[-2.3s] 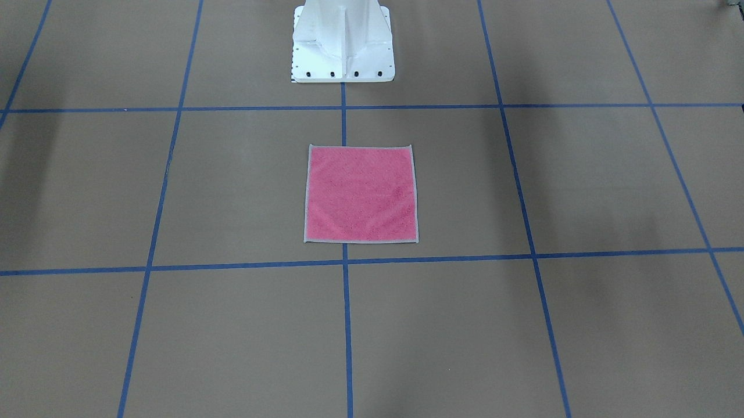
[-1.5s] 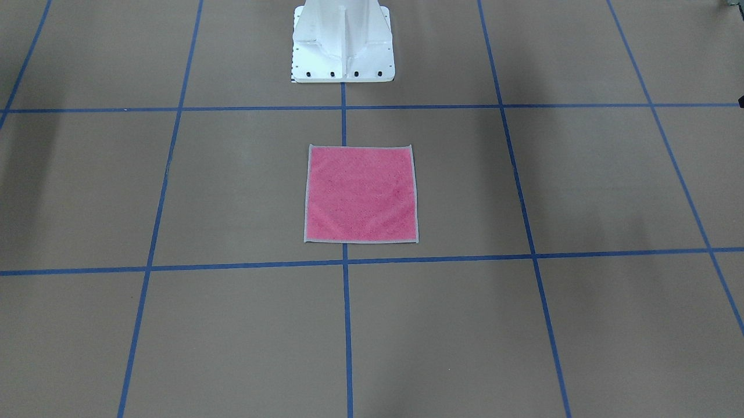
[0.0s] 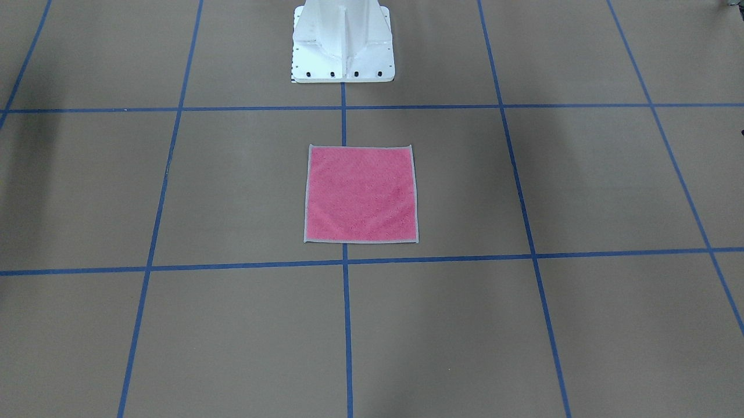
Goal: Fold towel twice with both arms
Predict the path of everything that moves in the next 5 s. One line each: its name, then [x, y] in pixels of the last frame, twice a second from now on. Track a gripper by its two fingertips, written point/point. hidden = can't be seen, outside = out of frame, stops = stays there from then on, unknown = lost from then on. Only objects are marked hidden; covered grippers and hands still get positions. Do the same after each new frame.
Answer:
robot's left gripper: outside/[743, 140] [704, 166]/[658, 149] [605, 165]/[568, 155] [512, 161]/[481, 158] [455, 149]/[428, 150] [427, 148]/[402, 151] [415, 149]/[397, 152] [408, 148]/[398, 149] [407, 149]/[402, 150] stops
robot's right gripper: outside outside [45, 168]/[3, 174] [139, 160]/[107, 156] [210, 155]/[186, 150] [255, 160]/[234, 155] [262, 159]/[240, 154] stops

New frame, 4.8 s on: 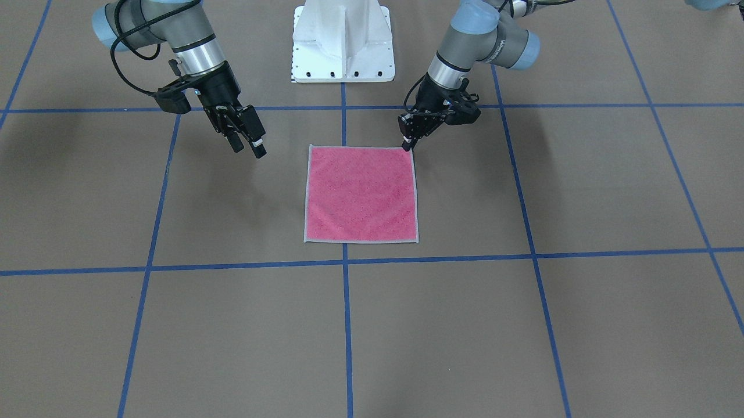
robot's right gripper: [262, 159]/[241, 154] [274, 158]/[257, 153] [310, 150]/[294, 140] [322, 151]/[309, 140] [318, 155]/[306, 145] [317, 157]/[304, 147] [319, 155]/[306, 147] [321, 152]/[307, 145] [321, 153]/[307, 146] [320, 154]/[311, 150] [320, 153]/[317, 151]

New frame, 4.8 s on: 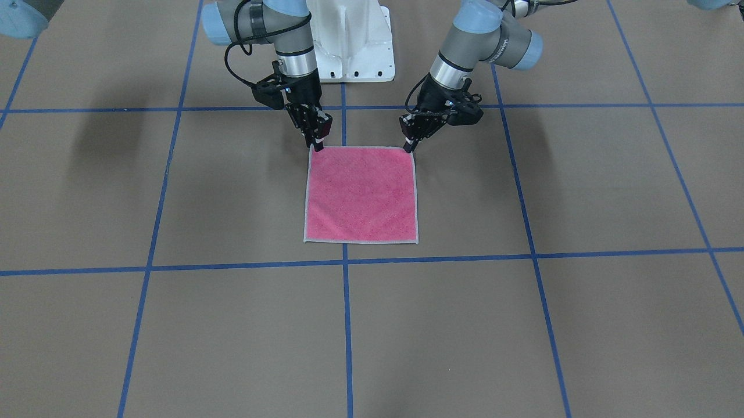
pink and grey towel: [362, 194] [360, 189] [359, 183] [356, 176] [354, 166] [351, 159] [351, 168] [351, 177] [351, 183] stops
robot's left gripper: [408, 152]/[407, 152] [407, 152]/[407, 152] [404, 144]/[404, 144] [408, 121]/[408, 121] [396, 121]/[396, 121] [393, 124]/[393, 124] [394, 138]/[394, 138] [398, 160]/[398, 160] [398, 170]/[398, 170] [396, 176]/[396, 176] [413, 178]/[388, 181]
robot's right gripper: [321, 154]/[314, 150] [319, 152]/[318, 152] [313, 146]/[312, 146] [304, 116]/[304, 116] [308, 107]/[308, 107] [307, 128]/[307, 128] [304, 152]/[304, 152] [301, 168]/[301, 167] [302, 172]/[302, 172] [302, 177]/[300, 176] [314, 193]/[292, 181]

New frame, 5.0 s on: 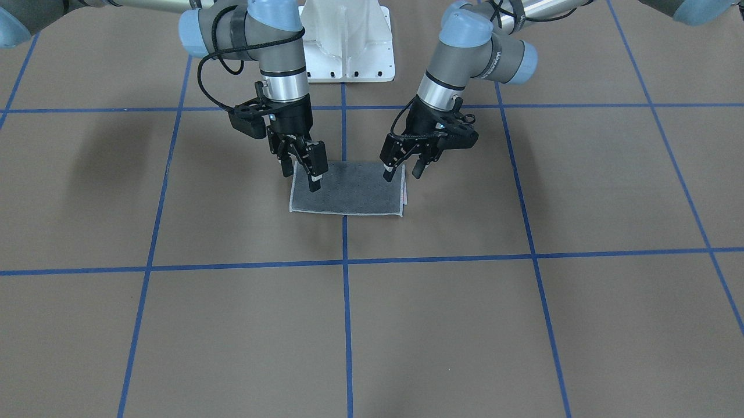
robot's left gripper: [414, 178]/[387, 181] [415, 173]/[383, 176] [418, 168]/[387, 171] [412, 163]/[385, 168] [407, 164]/[386, 169] stops
robot's right gripper: [315, 193]/[292, 181] [304, 203]/[272, 189] [257, 223]/[216, 211] [230, 230]/[185, 221] stops

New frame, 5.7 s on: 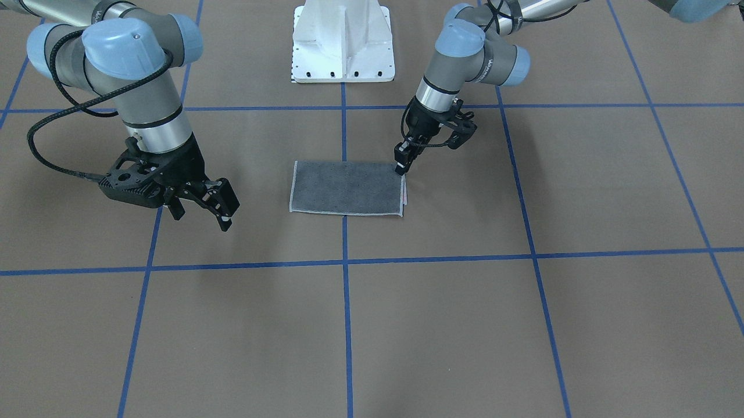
pink and grey towel: [348, 188] [360, 187] [371, 186] [378, 186] [384, 187] [379, 184] [371, 180] stops
robot's left gripper: [404, 171]/[398, 175] [402, 172]/[401, 173] [429, 173]/[428, 173] [452, 172]/[451, 172] [415, 179]/[414, 179] [372, 170]/[372, 170] [358, 160]/[357, 160] [354, 156]/[352, 156] [359, 154]/[343, 157] [385, 153]/[351, 155] [475, 161]/[435, 159]
robot's right gripper: [226, 230]/[181, 220] [226, 229]/[182, 220] [227, 229]/[182, 219] [227, 228]/[183, 219] [227, 229]/[182, 220] [225, 230]/[180, 220] [224, 231]/[179, 221] [223, 231]/[178, 221] [223, 231]/[179, 221] [199, 236]/[152, 228] [75, 241]/[18, 239]

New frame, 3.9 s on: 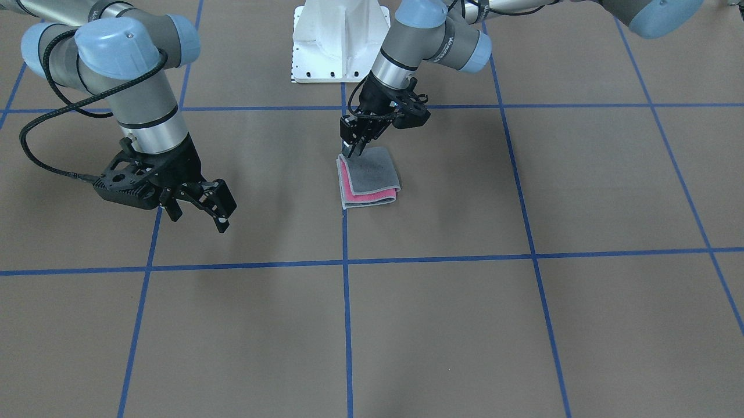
robot's left gripper: [358, 155]/[344, 157] [380, 152]/[346, 154] [460, 160]/[421, 158] [611, 175]/[564, 167] outside/[736, 142] outside outside stops
robot's right gripper: [223, 231]/[179, 221] [207, 235]/[160, 226] [96, 242]/[40, 239] outside outside outside outside outside outside outside outside

